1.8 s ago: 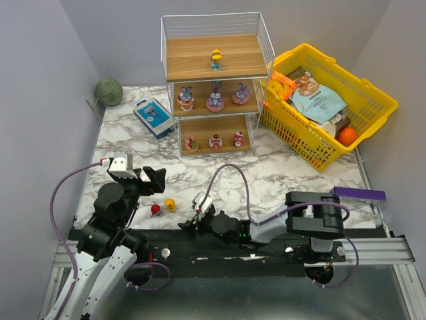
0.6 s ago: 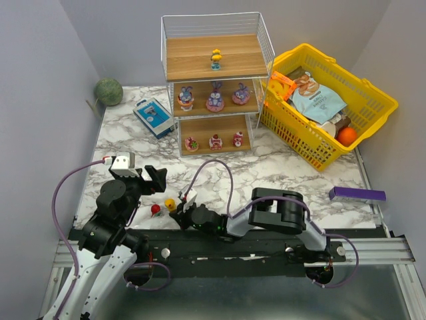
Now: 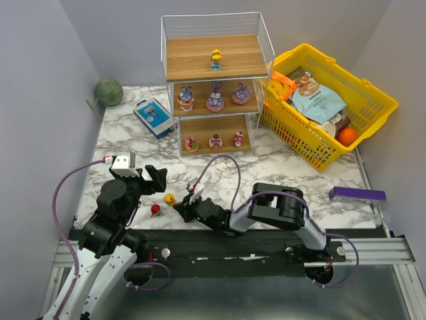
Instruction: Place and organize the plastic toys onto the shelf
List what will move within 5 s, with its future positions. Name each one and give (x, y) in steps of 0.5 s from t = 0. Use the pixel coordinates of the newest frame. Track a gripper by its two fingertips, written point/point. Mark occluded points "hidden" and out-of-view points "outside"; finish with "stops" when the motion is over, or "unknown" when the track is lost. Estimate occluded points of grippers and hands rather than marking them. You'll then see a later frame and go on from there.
yellow-haired toy figurine: (170, 199) (167, 197) (165, 195) (164, 196) (163, 196) (163, 196) (173, 188) (199, 158) (229, 109) (238, 81) (244, 66)
robot's right gripper: (174, 205)/(174, 205) (171, 198)/(171, 198) (171, 204)/(175, 200) (161, 205)/(171, 196) (156, 200)/(168, 191) (159, 197)/(167, 191) (166, 197)/(173, 191) (190, 166)/(199, 161) (229, 104)/(241, 101) (238, 72)/(252, 69) (239, 71)/(252, 66)

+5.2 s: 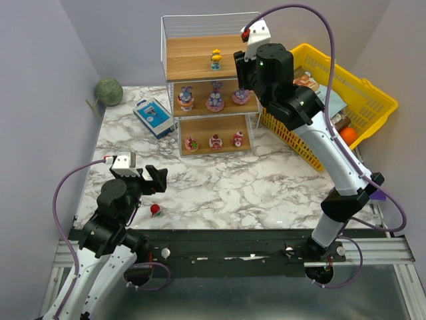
robot's left gripper: (143, 169)/(166, 169) (143, 169)/(166, 169) (143, 169)/(166, 169) (143, 169)/(166, 169) (143, 169)/(166, 169) (143, 169)/(166, 169) (142, 169)/(166, 169) (141, 169)/(165, 169) (137, 169)/(160, 168) (136, 169)/(160, 168) (130, 169)/(154, 166)
robot's right gripper: (240, 68)/(252, 64) (238, 67)/(250, 63) (238, 65)/(251, 62) (237, 64)/(250, 61) (234, 64)/(253, 61) (231, 69)/(253, 63) (241, 85)/(262, 77) (211, 182)/(222, 165) (170, 221)/(182, 203) (148, 214)/(162, 199) (146, 215)/(158, 202)

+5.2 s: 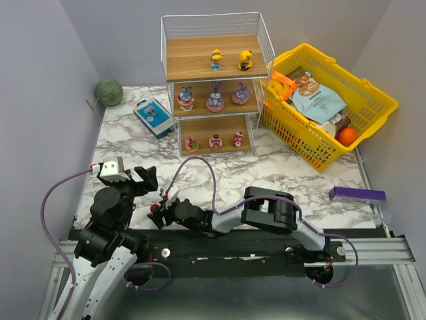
red-haired mermaid figurine: (156, 210) (157, 203) (163, 186) (188, 119) (188, 70) hidden hidden hidden (181, 64) stops
robot's left gripper: (130, 170)/(154, 166) (130, 170)/(153, 166) (127, 171)/(151, 166) (119, 174)/(143, 167) (124, 173)/(147, 167) stops
robot's right gripper: (148, 215)/(158, 204) (149, 213)/(155, 206) (155, 190)/(164, 184) (181, 125)/(192, 120) (182, 68)/(194, 64) (174, 67)/(186, 63) (174, 64)/(187, 62) (173, 62)/(185, 61) (172, 61)/(184, 61) (169, 63)/(187, 62) (168, 63)/(189, 61)

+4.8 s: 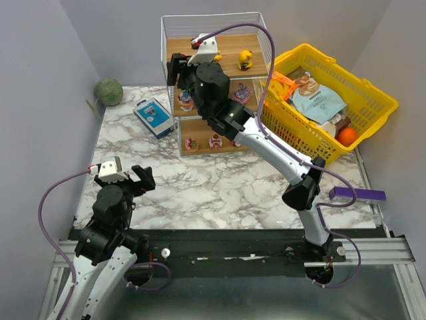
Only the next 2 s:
robot's left gripper: (125, 173)/(149, 167) (126, 172)/(150, 167) (126, 173)/(150, 167) (133, 171)/(155, 165) (138, 170)/(160, 166)
robot's right gripper: (168, 63)/(188, 61) (172, 58)/(193, 57) (198, 62)/(220, 60) (252, 152)/(275, 148) (263, 175)/(284, 173)

